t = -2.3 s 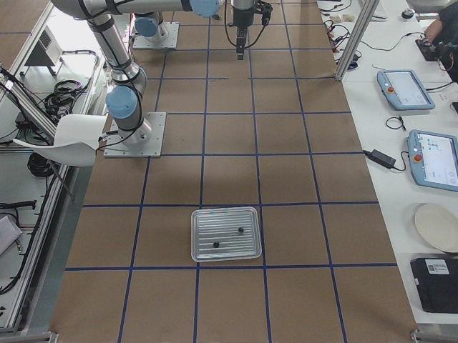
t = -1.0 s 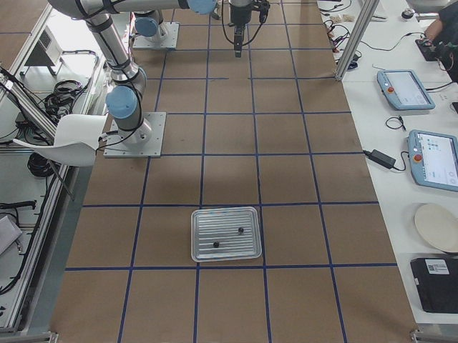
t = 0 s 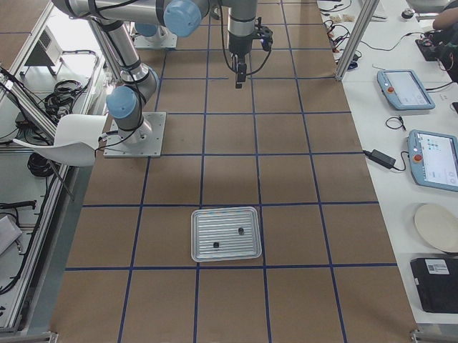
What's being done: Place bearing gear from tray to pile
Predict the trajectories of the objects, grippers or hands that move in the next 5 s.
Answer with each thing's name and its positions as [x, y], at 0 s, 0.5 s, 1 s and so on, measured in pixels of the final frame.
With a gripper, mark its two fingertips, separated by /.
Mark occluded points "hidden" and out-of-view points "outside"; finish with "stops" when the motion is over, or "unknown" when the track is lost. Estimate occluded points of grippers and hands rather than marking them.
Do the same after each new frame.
small black bearing gear: [216, 244] hidden hidden hidden hidden hidden hidden hidden [237, 176] [239, 142] [241, 101]
robot's right gripper: [234, 79]/[238, 95] [219, 144]/[227, 166] [203, 216]/[214, 239] [205, 236]/[215, 257] [208, 234]/[219, 254] [212, 238]/[221, 254] [216, 243]/[222, 253] [221, 238]/[224, 243] [228, 184]/[231, 189] [233, 117]/[234, 122] [237, 76]/[237, 80]

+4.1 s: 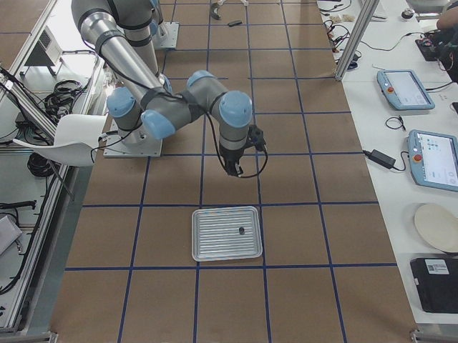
small black bearing gear: [237, 176] [239, 134] [241, 93] [243, 63] [242, 67] [242, 70] stops
robot's left gripper: outside outside outside outside outside outside outside outside [248, 10]/[249, 19] [245, 43]/[247, 53] [236, 60]/[238, 70]
robot's right gripper: [229, 169]/[231, 175] [234, 107]/[235, 112] [238, 71]/[238, 74] [244, 61]/[243, 64] [246, 65]/[246, 69] [245, 67]/[245, 72] [256, 54]/[256, 67] [260, 68]/[262, 82] [250, 118]/[255, 135] [246, 192]/[254, 212] [239, 218]/[248, 236]

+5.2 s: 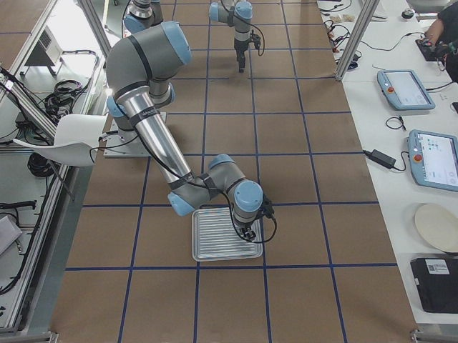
small black bearing gear: [242, 71] [242, 71] [242, 71] [241, 62] [240, 47] [238, 33] hidden hidden hidden hidden hidden
small black bearing gear: hidden hidden hidden hidden hidden [245, 216] [243, 168] [240, 120] [240, 87] [244, 82] [248, 76]
robot's left gripper: [237, 62]/[239, 72] [237, 66]/[240, 76] [238, 71]/[239, 75] [241, 67]/[241, 71] [241, 47]/[241, 50] [236, 31]/[236, 34] [233, 18]/[232, 21] [229, 11]/[228, 14] [234, 6]/[232, 14] [242, 7]/[239, 15] [244, 12]/[240, 21]
robot's right gripper: [237, 220]/[246, 238] [238, 225]/[243, 236] [238, 227]/[241, 233] [238, 227]/[241, 233] [238, 227]/[240, 232] [237, 207]/[240, 213] [236, 156]/[237, 161] [236, 110]/[236, 115] [240, 80]/[239, 84] [247, 69]/[246, 73] [249, 66]/[248, 74]

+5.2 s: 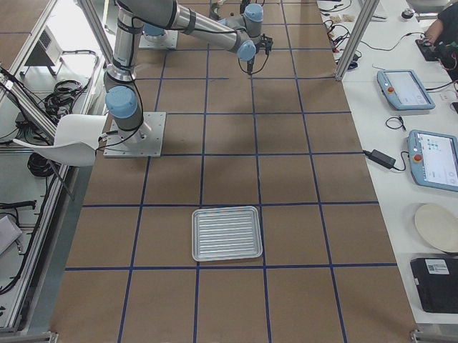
robot's left gripper: [244, 15]/[241, 24] [249, 23]/[247, 32] [252, 43]/[253, 53] [246, 61]/[248, 72] [245, 66]/[248, 77] [249, 69]/[250, 78] [250, 73]/[251, 76] [253, 63]/[254, 66] [252, 36]/[253, 39] [245, 17]/[245, 19] [238, 9]/[237, 11]
robot's right gripper: [252, 62]/[251, 73] [264, 47]/[262, 60] [253, 40]/[251, 55] [247, 47]/[246, 61] stops

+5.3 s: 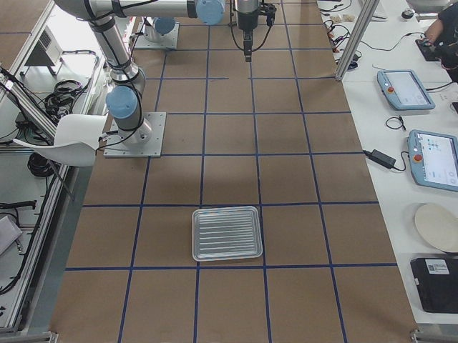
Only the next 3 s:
robot's left gripper: [233, 10]/[232, 12] [231, 12]/[230, 14] [230, 13]/[229, 16] [242, 3]/[239, 12] [246, 0]/[245, 10] outside/[236, 4] outside

